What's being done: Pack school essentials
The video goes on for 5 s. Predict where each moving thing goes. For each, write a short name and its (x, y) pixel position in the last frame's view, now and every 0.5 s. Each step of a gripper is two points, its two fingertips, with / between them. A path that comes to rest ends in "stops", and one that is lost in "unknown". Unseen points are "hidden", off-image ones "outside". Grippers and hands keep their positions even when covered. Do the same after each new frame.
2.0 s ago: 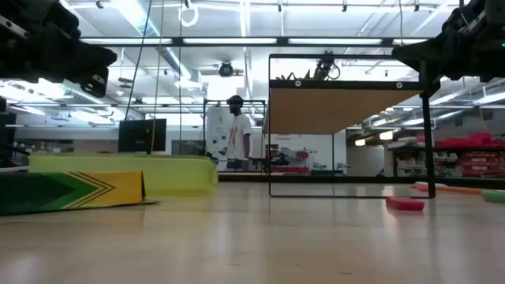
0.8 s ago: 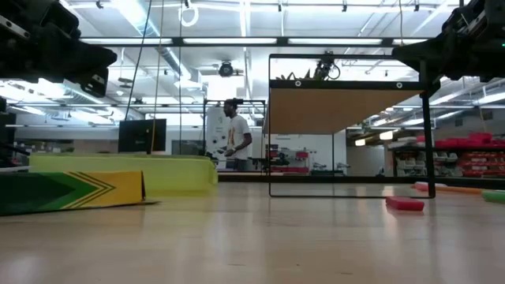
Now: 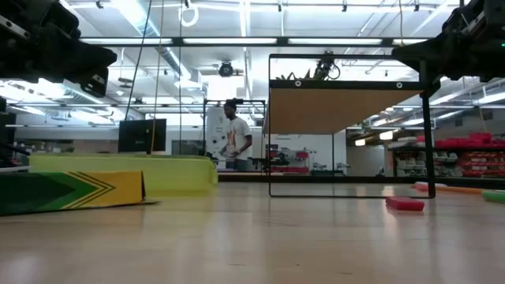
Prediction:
orange pencil: (459, 189) (459, 189) (459, 189) (459, 189) (459, 189) (459, 189) (459, 189) (458, 189) (450, 189) (448, 189) (453, 189)
robot's right gripper: (390, 55)/(390, 55) (391, 40)/(391, 40) (391, 79)/(391, 79) (432, 124)/(432, 124) (435, 136)/(442, 137) (449, 168)/(457, 169) (454, 181)/(462, 181) (461, 194)/(467, 192) (464, 195)/(465, 195) (457, 186)/(457, 186) (463, 173)/(466, 173)

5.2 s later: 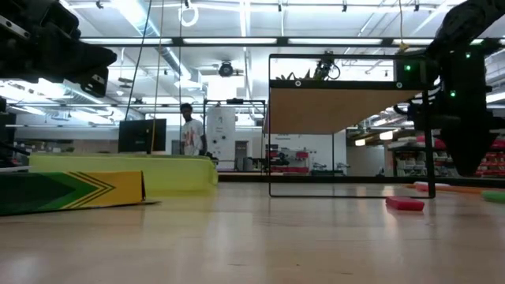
orange pencil: hidden hidden hidden hidden hidden hidden hidden hidden hidden (368, 57) (289, 32)
green eraser: (501, 196) (501, 196) (501, 196) (500, 197) (496, 197) (492, 197) stops
robot's right gripper: (464, 176)/(472, 175) (465, 188)/(474, 187) (471, 194)/(473, 194) outside outside outside outside outside outside (417, 62)/(418, 68) (282, 14)/(284, 19)

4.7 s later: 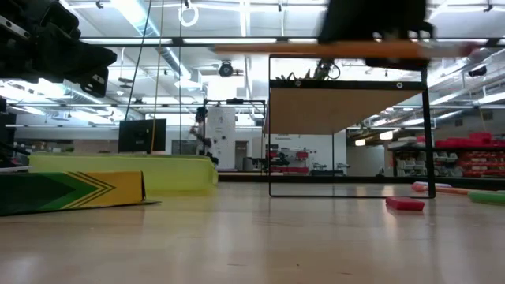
orange pencil: (344, 50) (252, 20) (201, 30) (199, 46) (198, 51) (197, 47) (196, 43) (194, 40) (192, 37) (189, 34) (180, 53)
robot's left gripper: (114, 59)/(110, 56) (114, 48)/(111, 45) (127, 42)/(114, 28) (144, 38)/(128, 16) (154, 38)/(140, 15) (172, 31)/(162, 8) (179, 31)/(172, 9) (197, 24)/(193, 11) (195, 18)/(195, 17) (194, 19)/(194, 17) (188, 37)/(188, 35)
robot's right gripper: (325, 44)/(326, 49) (248, 19)/(250, 24) (204, 34)/(206, 37) (200, 48)/(202, 50) (199, 51)/(201, 53) (197, 37)/(198, 38) (196, 38)/(197, 39) (195, 36)/(196, 38) (195, 37)/(197, 38) (203, 28)/(209, 36) (232, 5)/(240, 19)

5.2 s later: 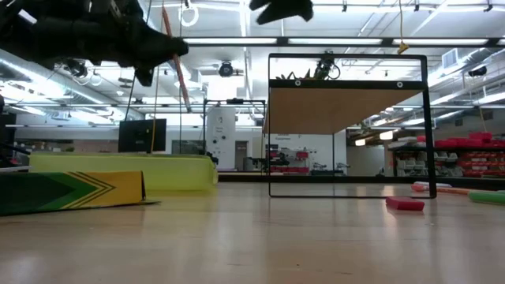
orange pencil: (177, 60) (172, 82) (156, 83) (146, 109) (132, 136) hidden hidden hidden hidden hidden hidden
robot's left gripper: (187, 51)/(186, 49) (185, 77)/(185, 75) (172, 81)/(172, 80) (163, 114)/(163, 112) (136, 151)/(135, 151) (128, 159)/(127, 158) (126, 157)/(119, 155) (117, 150)/(101, 147) (99, 127)/(81, 121) (79, 124)/(59, 117) (89, 102)/(71, 92)
robot's right gripper: (252, 7)/(258, 21) outside/(309, 7) outside/(332, 6) outside/(333, 5) outside/(333, 5) outside/(333, 5) outside/(333, 5) outside/(333, 5) (338, 4)/(337, 14) (379, 51)/(383, 57) (416, 104)/(422, 107)

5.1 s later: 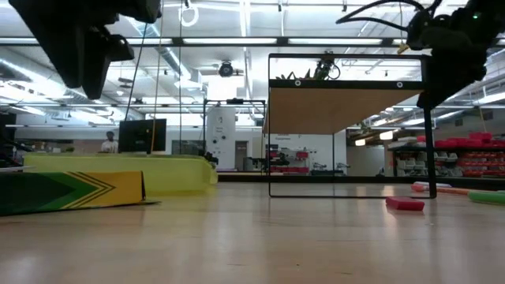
orange pencil: (458, 190) (458, 190) (458, 190) (458, 190) (458, 190) (458, 190) (460, 189) (463, 187) (459, 179) (452, 153) (439, 101)
robot's left gripper: (93, 97)/(75, 87) (99, 89)/(81, 79) (99, 88)/(80, 79) (99, 88)/(79, 78) (99, 87)/(80, 78) (99, 88)/(80, 78) (99, 88)/(79, 79) (99, 88)/(79, 79) (99, 88)/(79, 79) (101, 88)/(82, 79) (106, 88)/(88, 80)
robot's right gripper: (420, 107)/(426, 110) (436, 139)/(442, 141) (450, 172)/(459, 175) (469, 188)/(478, 189) (471, 198)/(479, 198) (488, 200)/(493, 200) (502, 201)/(503, 201) outside (496, 188)/(498, 188) (475, 158)/(477, 158) (444, 102)/(446, 103)

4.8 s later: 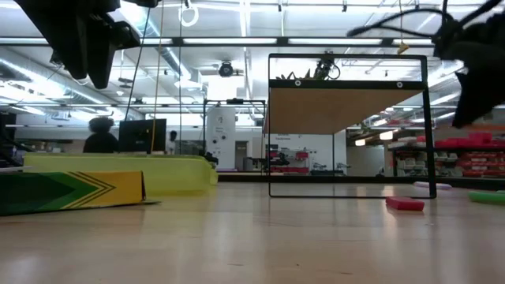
orange pencil: (446, 126) (425, 66) (392, 24) (382, 5) hidden hidden hidden hidden (331, 1) (281, 1) (230, 3)
robot's left gripper: (101, 88)/(82, 79) (151, 79)/(139, 77) (220, 41)/(217, 42) outside outside outside outside outside outside outside outside
robot's right gripper: (457, 127)/(459, 128) (418, 63)/(419, 64) (384, 23)/(385, 24) outside outside outside outside outside outside outside outside

